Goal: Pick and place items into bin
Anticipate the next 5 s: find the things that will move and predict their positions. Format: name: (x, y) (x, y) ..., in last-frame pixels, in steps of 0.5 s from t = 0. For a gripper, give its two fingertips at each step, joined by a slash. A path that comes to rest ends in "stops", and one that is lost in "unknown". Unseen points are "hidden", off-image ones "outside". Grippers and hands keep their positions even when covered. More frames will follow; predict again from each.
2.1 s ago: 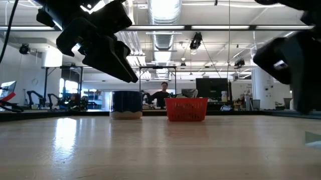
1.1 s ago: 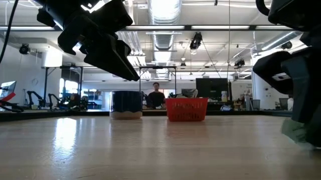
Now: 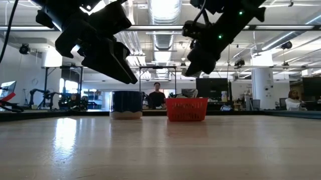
crumpled grey-green wrapper: (191, 73) (191, 92) (188, 96) (187, 100) (187, 105) stops
robot's left gripper: (136, 82)/(131, 81) (135, 82)/(130, 82) (135, 82)/(130, 82) (144, 70)/(140, 69) (157, 22)/(158, 20) (139, 29)/(139, 27) (100, 33)/(98, 30) (90, 40)/(87, 37) (89, 40)/(86, 37) (87, 36)/(84, 33) (84, 34)/(81, 30)
robot's right gripper: (188, 73)/(188, 73) (190, 87)/(191, 87) (186, 87)/(187, 87) (180, 71)/(181, 73) (207, 34)/(204, 38) (241, 26)/(236, 31) (244, 25)/(239, 30) (245, 37)/(240, 42) (252, 36)/(245, 41) (265, 20)/(255, 24) (270, 13)/(261, 18)

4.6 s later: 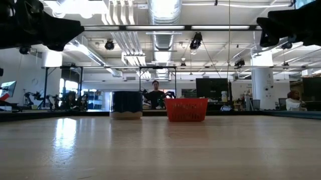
robot's left gripper: (86, 35)/(83, 32) (84, 34)/(81, 30) (84, 34)/(81, 30) (85, 47)/(81, 45) (86, 56)/(83, 54) (87, 56)/(83, 54) (82, 52)/(76, 50) (83, 53)/(77, 51) stops
robot's right gripper: (266, 17)/(257, 22) (271, 12)/(262, 17) (271, 20)/(262, 25) (271, 30)/(262, 34) (270, 34)/(261, 38) stops

